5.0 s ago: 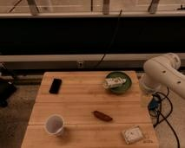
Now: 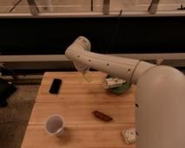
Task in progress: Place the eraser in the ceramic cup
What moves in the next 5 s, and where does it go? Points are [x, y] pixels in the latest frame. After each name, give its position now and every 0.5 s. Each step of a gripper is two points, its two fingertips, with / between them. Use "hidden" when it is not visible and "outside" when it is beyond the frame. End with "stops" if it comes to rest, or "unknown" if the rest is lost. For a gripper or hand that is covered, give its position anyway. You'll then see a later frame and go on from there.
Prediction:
robot's right gripper: [89, 82]/[79, 69] [83, 82]/[72, 69] [78, 82]/[66, 70] [75, 83]/[62, 72] [72, 84]/[59, 73] [69, 84]/[56, 73] [67, 84]/[54, 74] [66, 85]/[53, 75] [66, 86]/[53, 77] [67, 87]/[54, 79] [67, 89]/[55, 81]

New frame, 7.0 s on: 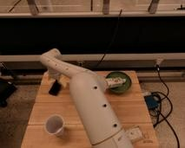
black eraser: [55, 88] [55, 88] [55, 88] [56, 88] [57, 87] [54, 86] [51, 87] [52, 93] [54, 97] [54, 103] [54, 108]
robot's right gripper: [65, 89]/[51, 83] [64, 90]/[49, 86] [63, 91]/[53, 89] [60, 90]/[58, 89] [58, 88]/[58, 88] [57, 87]/[56, 86] [53, 87]/[52, 86] [53, 92]/[52, 92] [56, 96]/[54, 96] [56, 101]/[54, 101] [54, 106]/[52, 106]

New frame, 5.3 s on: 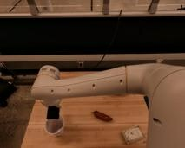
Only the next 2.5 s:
black eraser: [53, 111] [54, 114] [54, 116] [54, 118] [54, 122] [54, 127]
robot's right gripper: [54, 108]/[52, 108] [54, 111]/[52, 111] [56, 113]/[51, 113] [64, 115]/[44, 115] [67, 116]/[43, 115] [68, 117]/[44, 115]

